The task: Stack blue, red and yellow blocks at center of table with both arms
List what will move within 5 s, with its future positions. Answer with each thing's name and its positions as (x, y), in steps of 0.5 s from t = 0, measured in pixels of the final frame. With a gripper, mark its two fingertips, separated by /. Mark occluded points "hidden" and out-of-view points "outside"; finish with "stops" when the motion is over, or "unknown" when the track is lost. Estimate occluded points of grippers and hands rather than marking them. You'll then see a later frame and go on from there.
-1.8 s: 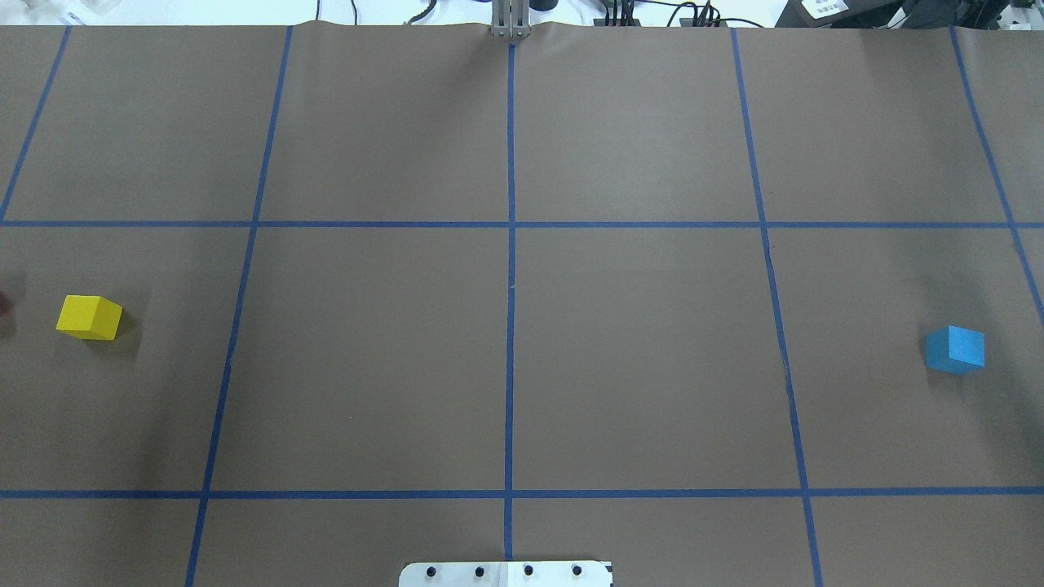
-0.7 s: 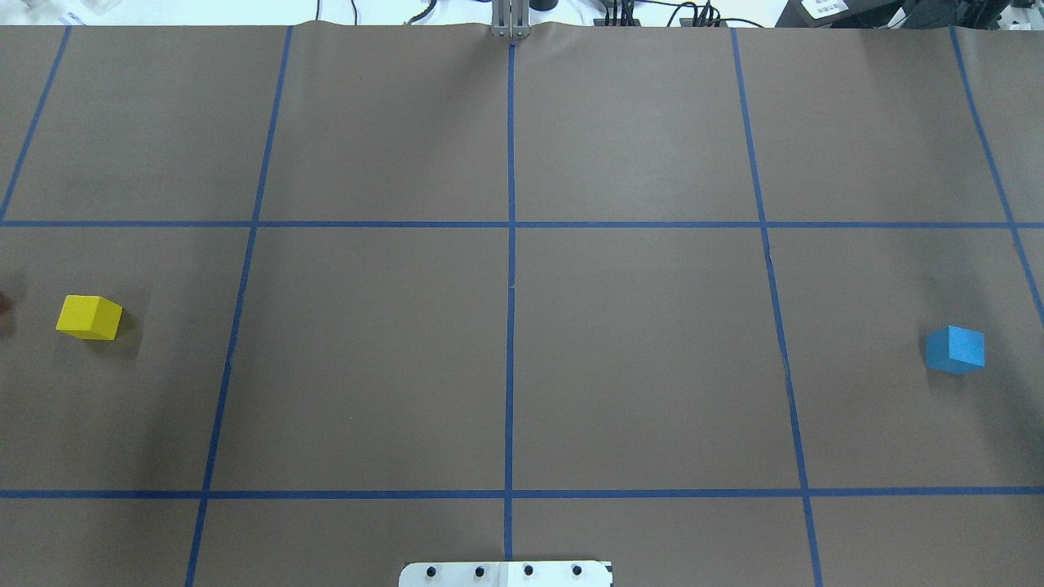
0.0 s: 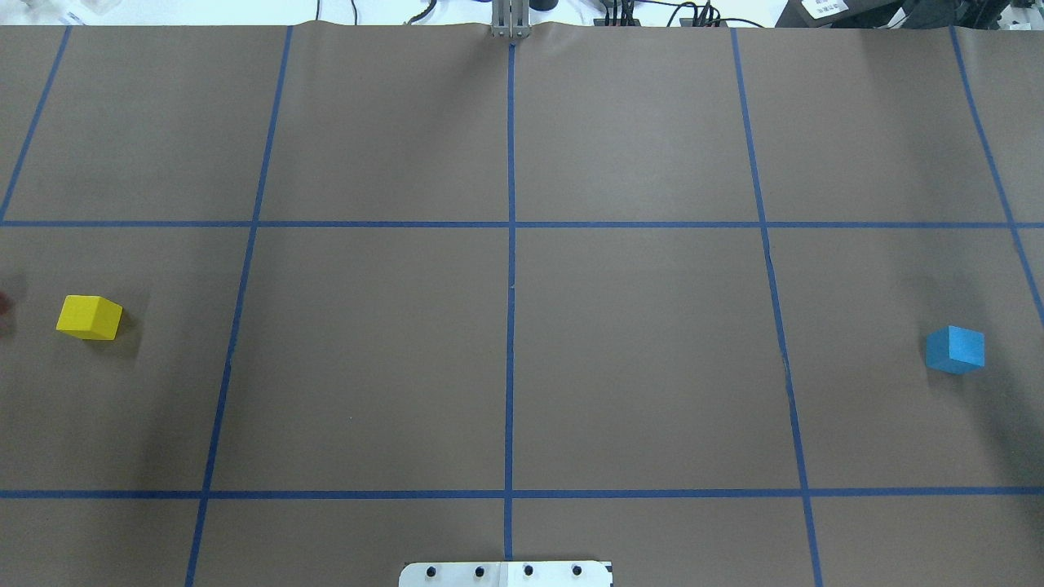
blue block: (954, 349) (954, 349) (954, 349) (954, 349) (954, 349) (946, 347) (895, 318) (780, 267) (659, 254) (543, 257) (517, 274)
robot's right gripper: outside (1034, 271)/outside (950, 307)/(1010, 301) (928, 332)/(988, 325) (936, 343)/(996, 336) (926, 354)/(972, 346) (881, 328)/(913, 321) (764, 264)/(795, 258) (608, 246)/(641, 244) (520, 257)/(554, 257) (495, 279)/(528, 280)

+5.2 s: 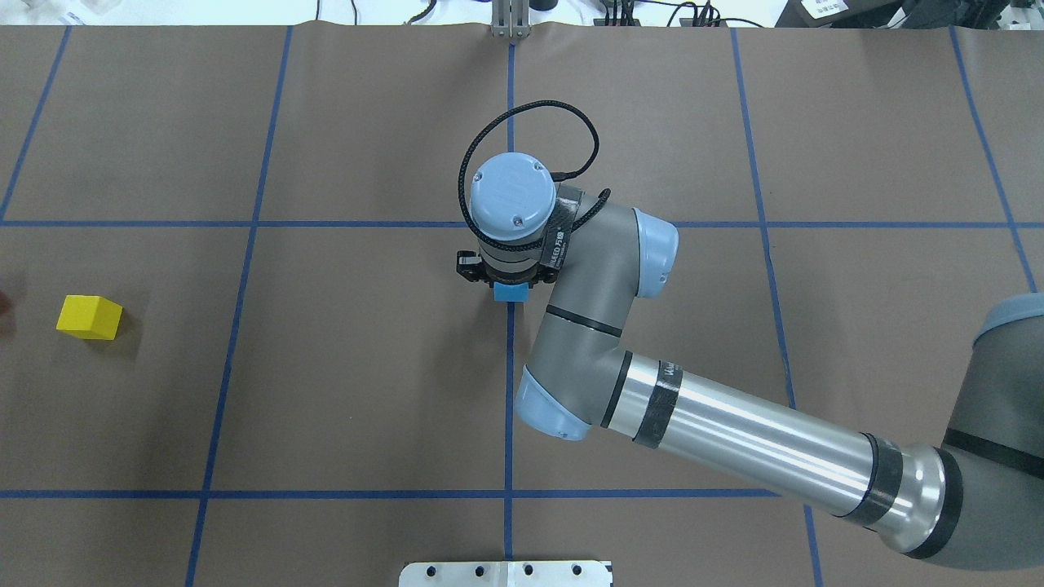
robot's right gripper: (493, 282)/(526, 282) (480, 275)/(515, 276) (490, 240)/(552, 240) (554, 170)/(618, 167) (707, 128)/(768, 114) (859, 135)/(913, 113) (1009, 166)/outside (1037, 182)/outside (1038, 184)/outside outside outside

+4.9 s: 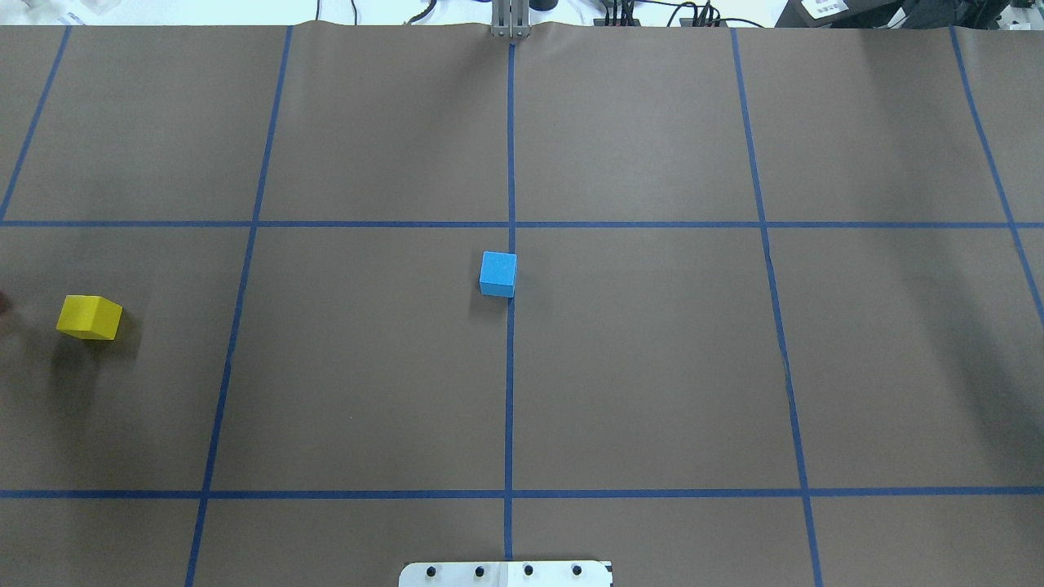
red block: hidden (2, 290) (41, 245) (101, 198) (218, 171) (342, 162) (454, 218) (506, 267) (499, 262) (497, 258) (490, 246)
robot's left gripper: outside outside/(9, 301) (22, 267)/(54, 268) (81, 201)/(114, 202) (183, 150)/(217, 153) (337, 172)/(374, 172) (459, 238)/(496, 239) (493, 275)/(530, 279) (486, 271)/(522, 277) (484, 268)/(520, 274) (475, 256)/(511, 261)

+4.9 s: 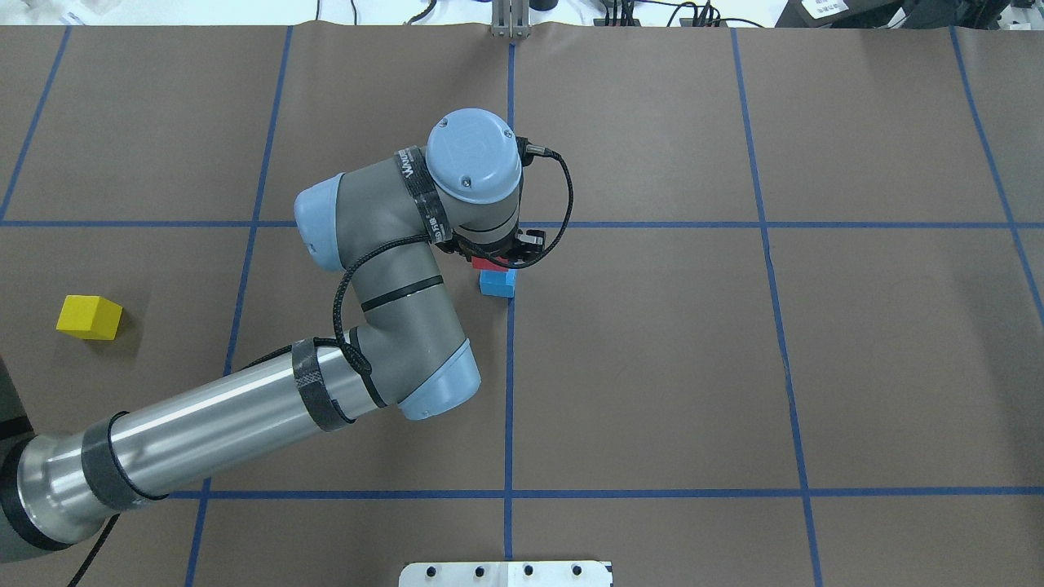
robot's left gripper: (476, 258)/(512, 263) (480, 256)/(516, 260) (479, 261)/(515, 266) (481, 264)/(516, 269) (478, 266)/(518, 272) (464, 255)/(526, 263) (342, 219)/(409, 232) (109, 195)/(175, 220) (38, 226)/(91, 255) (47, 247)/(96, 269) (43, 271)/(93, 286)

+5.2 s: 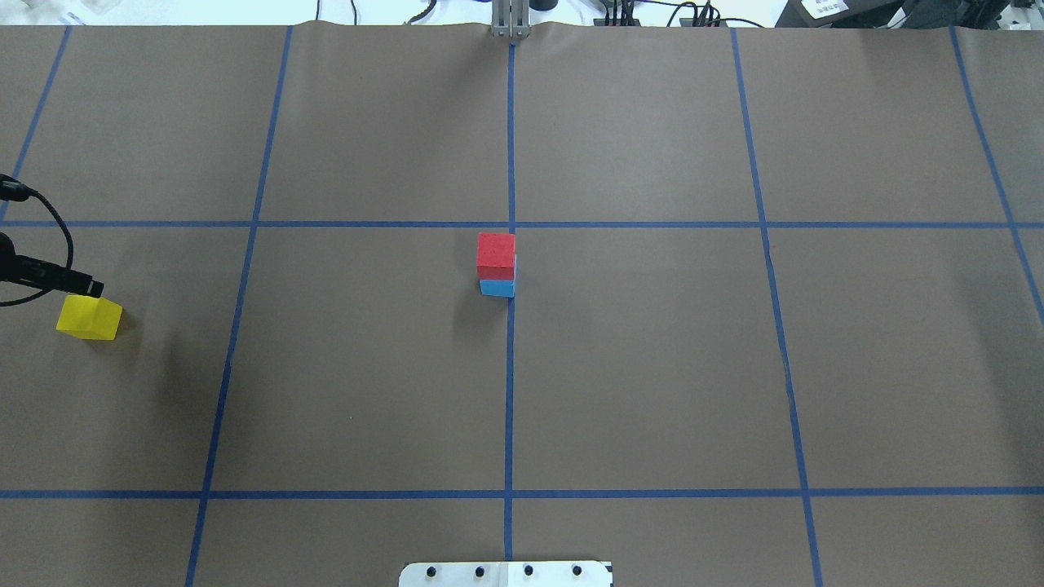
yellow block: (90, 316) (90, 316) (95, 319) (116, 304) (223, 259) (347, 242) (446, 249) (491, 254) (497, 253) stops
robot's left gripper: (51, 281)/(102, 293) (71, 297)/(124, 308) (92, 308)/(128, 315) (115, 294)/(147, 300) (219, 239)/(252, 246) (338, 229)/(375, 232) (446, 238)/(484, 235) (476, 248)/(514, 244) (480, 248)/(517, 244) (481, 239)/(518, 237) (480, 237)/(516, 235)

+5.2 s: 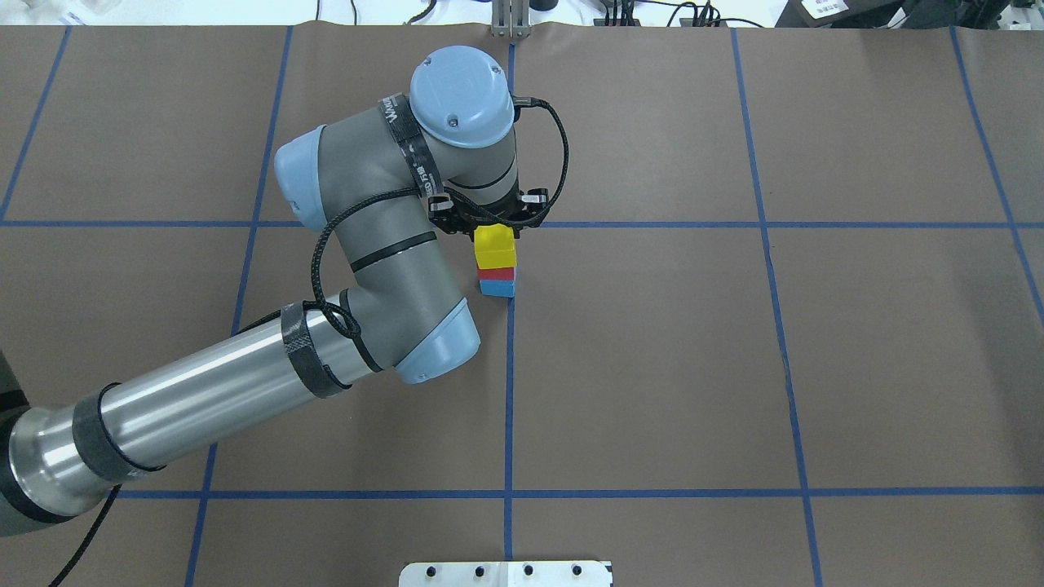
robot's left gripper: (480, 237)/(516, 234) (478, 233)/(515, 231) (480, 230)/(516, 228) (481, 231)/(520, 229) (478, 232)/(521, 230) (469, 218)/(535, 214) (387, 198)/(456, 202) (157, 197)/(224, 215) outside outside outside

